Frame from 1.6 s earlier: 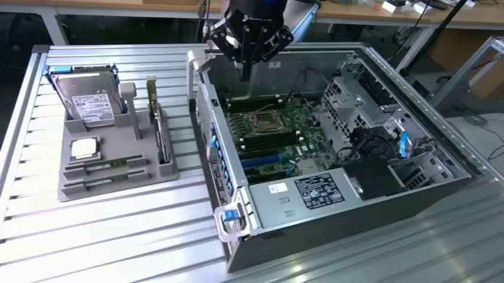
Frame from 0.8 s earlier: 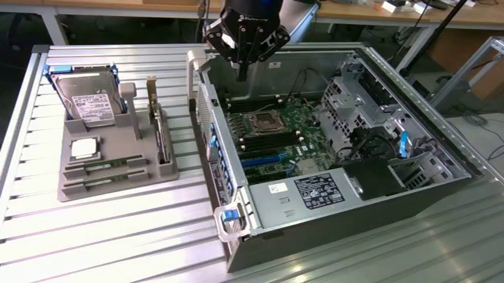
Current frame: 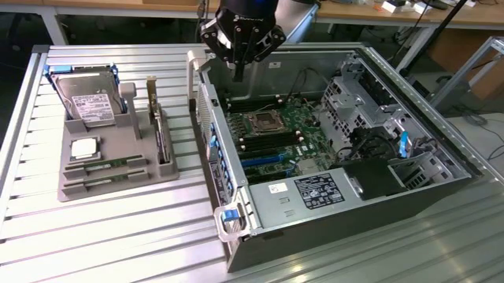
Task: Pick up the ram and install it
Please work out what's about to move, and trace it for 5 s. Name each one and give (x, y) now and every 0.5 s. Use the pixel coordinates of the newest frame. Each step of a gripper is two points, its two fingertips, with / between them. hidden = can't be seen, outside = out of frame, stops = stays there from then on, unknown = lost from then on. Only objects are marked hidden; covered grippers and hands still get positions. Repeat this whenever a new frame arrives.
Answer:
black robot gripper: (235, 81)/(240, 82) (233, 81)/(237, 82) (231, 81)/(235, 82) (228, 81)/(232, 82) (226, 82)/(230, 82) (224, 82)/(228, 83) (221, 82)/(225, 83) (219, 82)/(223, 83) (215, 82)/(219, 83) (205, 82)/(209, 83) (199, 83)/(204, 84)

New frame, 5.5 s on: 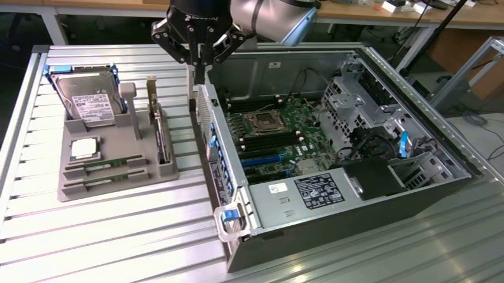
black robot gripper: (197, 83)/(202, 84) (192, 84)/(197, 84) (188, 84)/(193, 85) (184, 85)/(188, 85) (180, 85)/(184, 85) (176, 85)/(181, 85) (172, 85)/(178, 85) (169, 86)/(174, 86) (164, 86)/(169, 86) (159, 86)/(165, 86) (155, 86)/(161, 86)

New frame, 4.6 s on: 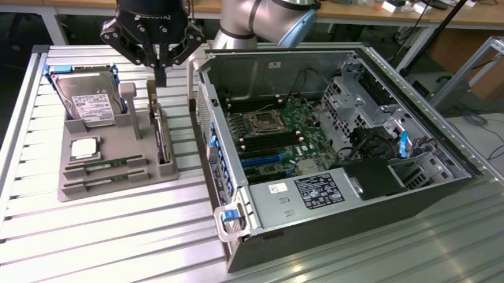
black robot gripper: (158, 86)/(164, 86) (154, 86)/(160, 86) (150, 87)/(156, 87) (145, 87)/(151, 87) (141, 87)/(146, 87) (136, 87)/(142, 87) (131, 88)/(137, 88) (130, 89)/(136, 89) (130, 91)/(136, 91) stops

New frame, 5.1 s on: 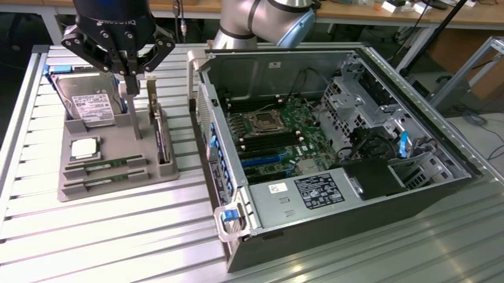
black robot gripper: (131, 94)/(136, 94) (131, 97)/(137, 97) (131, 99)/(137, 99) (131, 101)/(137, 101) (131, 103)/(137, 103) (131, 106)/(137, 105) (131, 108)/(138, 107) (130, 109)/(136, 109) (127, 111)/(134, 110) (125, 113)/(131, 112) (122, 114)/(128, 113)

